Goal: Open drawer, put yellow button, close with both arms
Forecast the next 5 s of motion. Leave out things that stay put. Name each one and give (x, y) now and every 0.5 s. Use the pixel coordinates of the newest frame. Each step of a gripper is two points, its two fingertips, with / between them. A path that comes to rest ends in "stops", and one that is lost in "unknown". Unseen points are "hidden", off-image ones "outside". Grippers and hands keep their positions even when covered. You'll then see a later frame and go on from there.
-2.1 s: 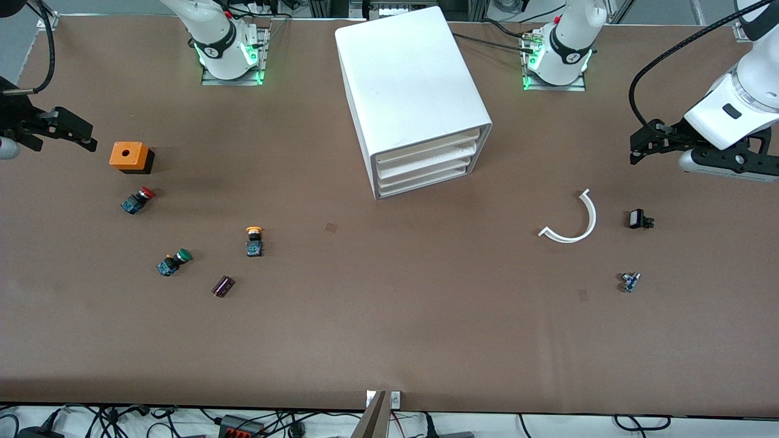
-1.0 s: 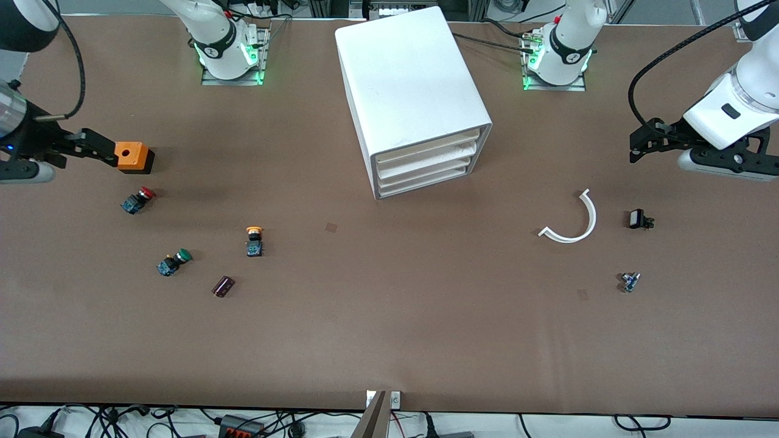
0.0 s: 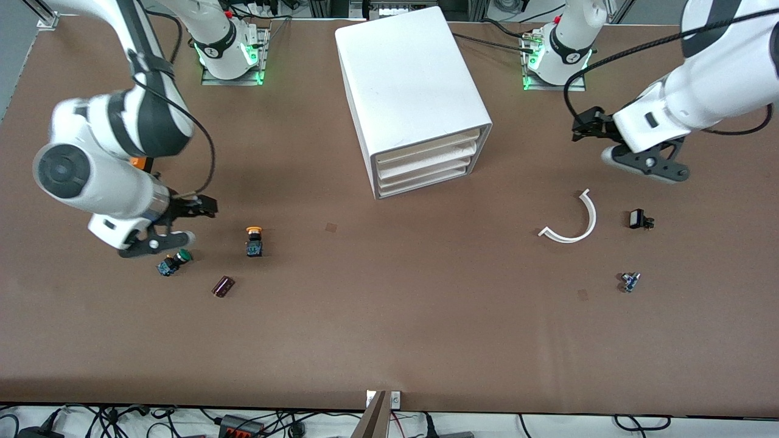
yellow push button: (254, 241) (254, 241) (254, 241) (254, 241) (254, 241) (255, 244) (253, 250) (260, 239) (297, 213) (348, 196) (399, 178)
white drawer: (419, 114) (419, 114) (419, 114) (419, 114) (419, 114) (419, 114) (422, 123) (432, 150) (440, 169) stops
robot's left gripper: (574, 138)/(615, 151) (511, 153)/(538, 169) (474, 161)/(483, 184) (460, 143)/(463, 159) (455, 135)/(455, 148) (452, 139)/(452, 142) (454, 149)/(454, 152) (465, 178)/(464, 181) (480, 200)/(480, 205) (505, 205)/(511, 220) (550, 207)/(576, 218)
robot's right gripper: (172, 223)/(211, 215) (219, 245)/(253, 237) (229, 248)/(262, 241) (233, 246)/(263, 239) (237, 245)/(262, 239) (248, 243)/(261, 241) (245, 253)/(259, 251) (245, 251)/(261, 246) (284, 221)/(302, 213) (347, 186)/(365, 179) (403, 170)/(420, 165)

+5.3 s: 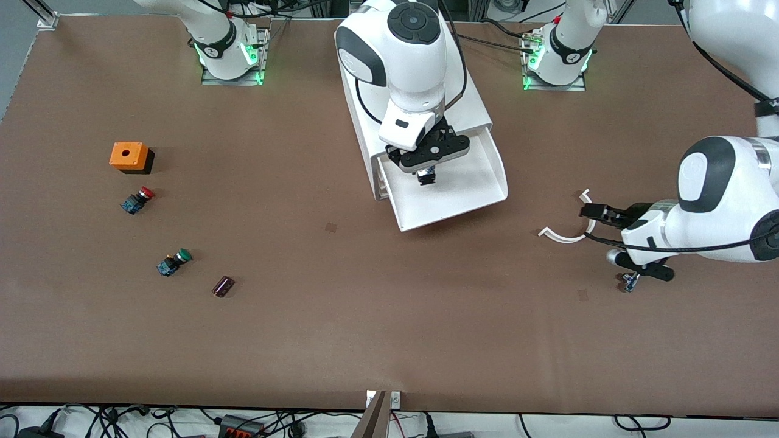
yellow push button: (426, 169) (432, 172) (437, 175) (437, 179) (437, 181) (437, 181) (437, 181) (437, 181) (433, 171) (424, 148) (420, 136)
white drawer: (441, 173) (441, 173) (441, 173) (441, 173) (441, 173) (441, 173) (441, 173) (441, 173) (436, 162) (428, 138) (423, 124)
robot's left gripper: (581, 212)/(615, 224) (598, 223)/(638, 233) (595, 226)/(635, 232) (588, 227)/(627, 229) (587, 228)/(626, 229) (563, 237)/(603, 235) (502, 247)/(540, 240) (454, 242)/(489, 234) (432, 217)/(466, 208) (419, 188)/(453, 180) (413, 170)/(447, 164)
robot's right gripper: (414, 172)/(430, 166) (424, 175)/(440, 170) (426, 178)/(442, 173) (427, 180)/(443, 175) (421, 183)/(450, 175) (406, 184)/(447, 175) (309, 212)/(354, 211) (186, 242)/(232, 246) (107, 244)/(156, 246) (43, 217)/(91, 220) (11, 183)/(63, 187)

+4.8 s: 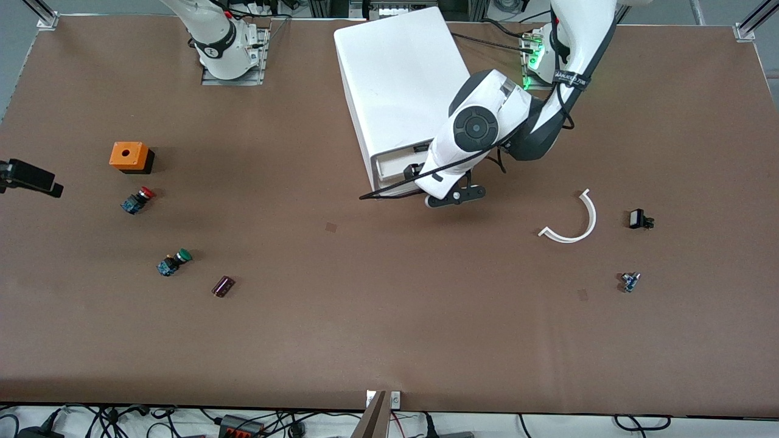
robot's left gripper: (415, 177)/(449, 170) (409, 164)/(442, 158) (423, 175)/(457, 168) (515, 201)/(557, 195) (618, 196)/(667, 203) (641, 173)/(691, 180) stops
robot's right gripper: (8, 189)/(60, 193) (19, 181)/(71, 184) (39, 153)/(88, 155) (46, 153)/(95, 154) stops

